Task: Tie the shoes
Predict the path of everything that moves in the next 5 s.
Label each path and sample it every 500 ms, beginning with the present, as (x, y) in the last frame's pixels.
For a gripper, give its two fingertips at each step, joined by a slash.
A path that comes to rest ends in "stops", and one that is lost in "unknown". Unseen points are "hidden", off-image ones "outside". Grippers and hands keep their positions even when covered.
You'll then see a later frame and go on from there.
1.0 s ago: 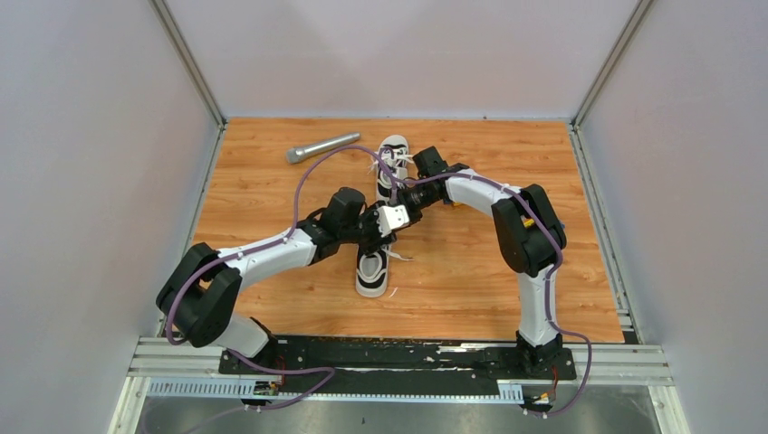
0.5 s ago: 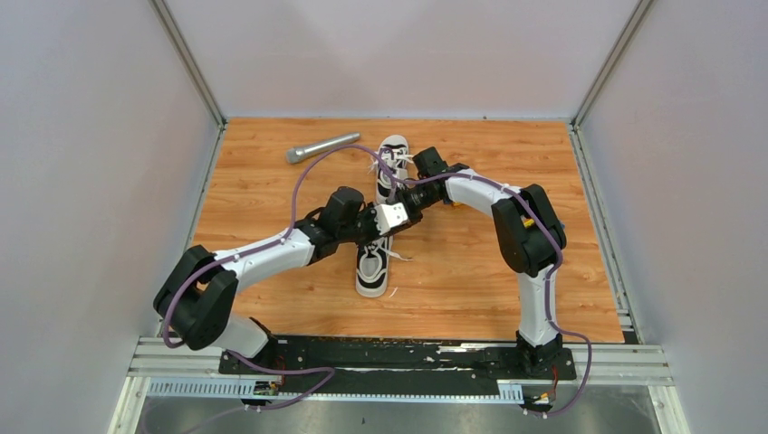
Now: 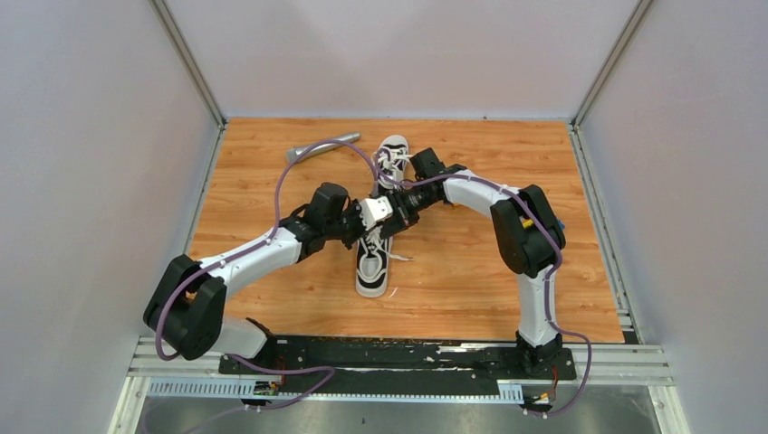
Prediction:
black and white sneaker: (373, 253) (373, 253) (373, 253) (373, 253) (373, 253) (346, 252) (356, 250) (373, 252) stops
robot's left gripper: (369, 229)/(369, 229) (369, 233)/(369, 233) (366, 232)/(366, 232) (347, 234)/(347, 234) (335, 239)/(335, 239) (309, 257)/(309, 257) (338, 227)/(338, 227) (344, 231)/(344, 231) (346, 241)/(346, 241) stops
robot's right gripper: (383, 236)/(383, 236) (384, 237)/(385, 237) (385, 238)/(385, 238) (404, 239)/(404, 239) (411, 245)/(412, 245) (435, 249)/(435, 249) (422, 205)/(430, 201) (411, 200)/(426, 198) (393, 219)/(408, 223) (384, 220)/(398, 226) (389, 225)/(391, 226)

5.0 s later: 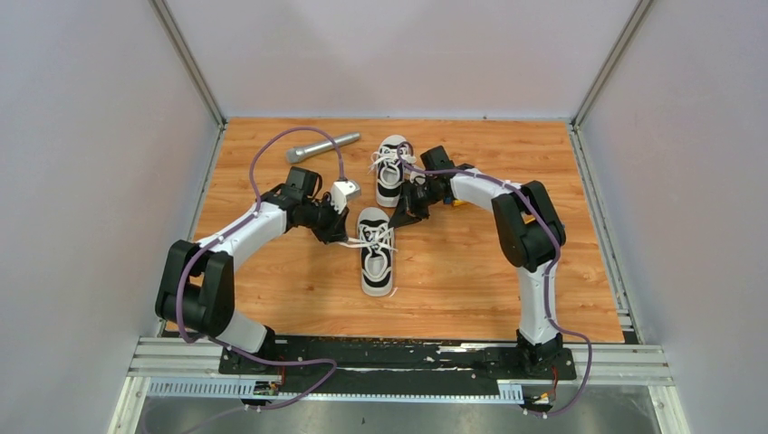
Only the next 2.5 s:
robot's left gripper: (347, 239)/(347, 239) (340, 238)/(340, 238) (335, 240)/(335, 240) (334, 241)/(334, 241) (332, 224)/(347, 242) (307, 137)/(335, 156)
robot's right gripper: (390, 225)/(391, 225) (409, 218)/(410, 218) (415, 230)/(416, 230) (417, 230)/(418, 230) (415, 202)/(430, 203) (456, 111)/(487, 107)

